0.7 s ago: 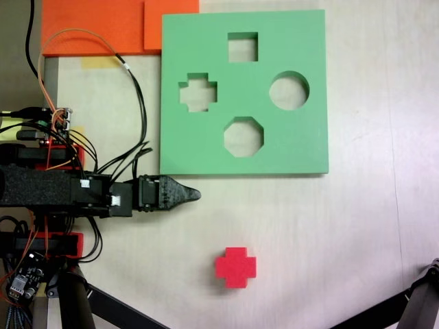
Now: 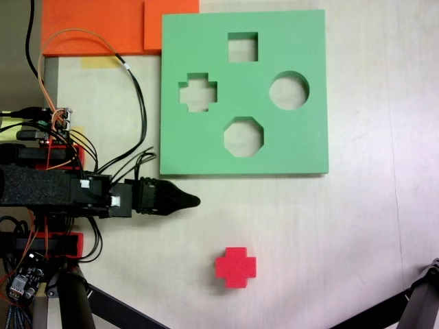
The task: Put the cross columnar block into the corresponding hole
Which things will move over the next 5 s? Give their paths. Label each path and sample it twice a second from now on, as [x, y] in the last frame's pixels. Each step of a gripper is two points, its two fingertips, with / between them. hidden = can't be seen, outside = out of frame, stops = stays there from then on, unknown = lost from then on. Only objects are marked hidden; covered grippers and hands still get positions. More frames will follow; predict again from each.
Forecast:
red cross-shaped block: [236, 267] [236, 267] [236, 267] [236, 267] [236, 267] [236, 267] [233, 262] [229, 254] [224, 187] [199, 112] [195, 91]
gripper: [198, 198]/[182, 197] [197, 221]/[195, 199] [215, 261]/[218, 214] [236, 277]/[233, 233] [230, 294]/[227, 250] [231, 294]/[228, 251] [233, 291]/[232, 254] [223, 277]/[222, 240] [213, 208]/[211, 170] [194, 135]/[186, 100] [191, 112]/[184, 78]

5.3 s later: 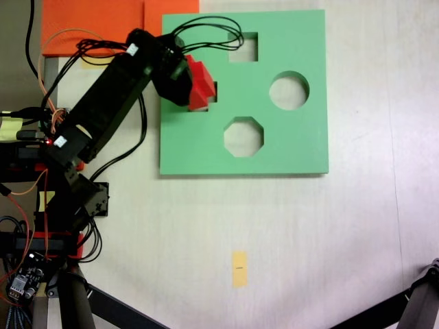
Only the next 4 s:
gripper: [187, 104]/[180, 70] [182, 103]/[181, 69] [188, 106]/[187, 71] [190, 106]/[189, 73] [196, 106]/[188, 66] [226, 150]/[194, 141] [206, 208]/[189, 205] [197, 204]/[181, 202] [197, 204]/[181, 202]

